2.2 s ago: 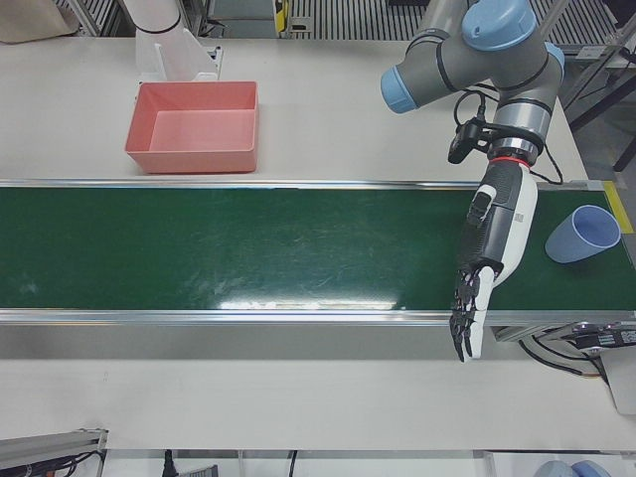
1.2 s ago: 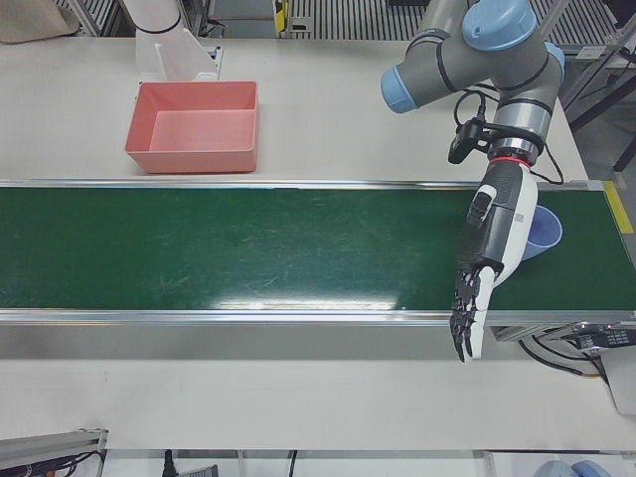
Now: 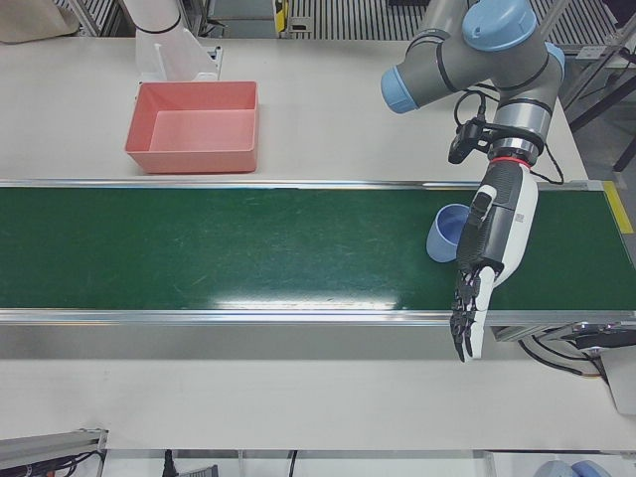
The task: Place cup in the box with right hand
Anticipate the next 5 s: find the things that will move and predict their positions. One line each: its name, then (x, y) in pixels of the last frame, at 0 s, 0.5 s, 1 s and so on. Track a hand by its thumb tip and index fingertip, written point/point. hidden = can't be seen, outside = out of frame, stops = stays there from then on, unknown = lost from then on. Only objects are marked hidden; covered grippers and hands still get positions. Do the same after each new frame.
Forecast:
blue plastic cup: (456, 233) (426, 232) (395, 232) (365, 232) (333, 232) (305, 231) (276, 231) (247, 231) (218, 231) (189, 231) (159, 231)

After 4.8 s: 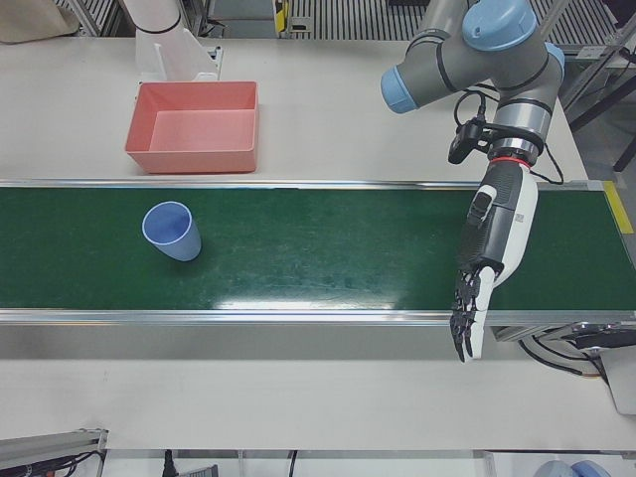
blue plastic cup: (171, 231) (141, 231) (111, 231) (81, 230) (51, 230) (23, 230) (1, 230) (0, 230) hidden hidden hidden

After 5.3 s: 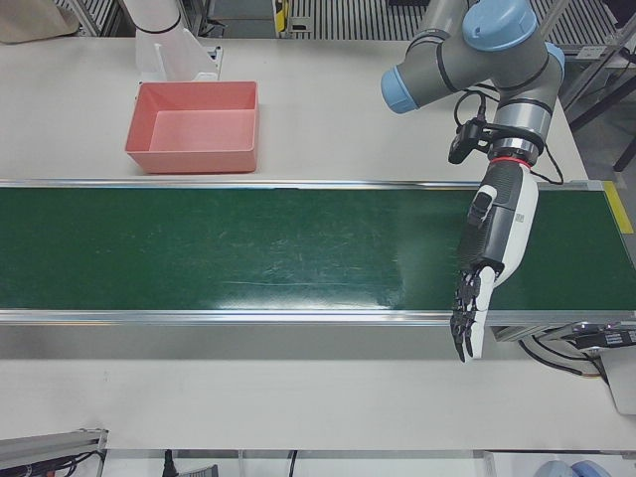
blue plastic cup: hidden hidden hidden hidden hidden hidden hidden hidden (4, 63) (58, 56) (103, 51)
left robot hand: outside outside outside outside outside outside outside outside (5, 31)/(25, 67) (63, 23)/(84, 64) (113, 16)/(134, 60)

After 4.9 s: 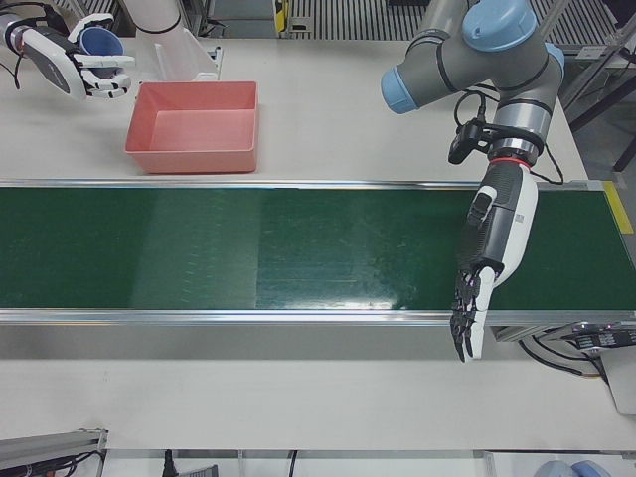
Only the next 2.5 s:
blue plastic cup: (102, 51) (109, 54) (152, 90) (195, 126) (221, 148) (221, 149)

